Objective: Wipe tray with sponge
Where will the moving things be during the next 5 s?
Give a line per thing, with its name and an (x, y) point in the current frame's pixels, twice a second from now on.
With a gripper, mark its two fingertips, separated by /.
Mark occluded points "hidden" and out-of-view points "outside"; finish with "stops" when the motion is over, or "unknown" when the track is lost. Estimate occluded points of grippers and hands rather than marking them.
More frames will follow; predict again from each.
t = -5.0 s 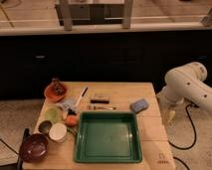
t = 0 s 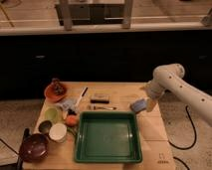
robot's right gripper: (148, 111)/(141, 91) (148, 112)/(141, 92) (148, 112)/(141, 93) (147, 114)/(141, 95) (146, 116)/(141, 98) (146, 117)/(141, 99) (146, 118)/(141, 100) stops

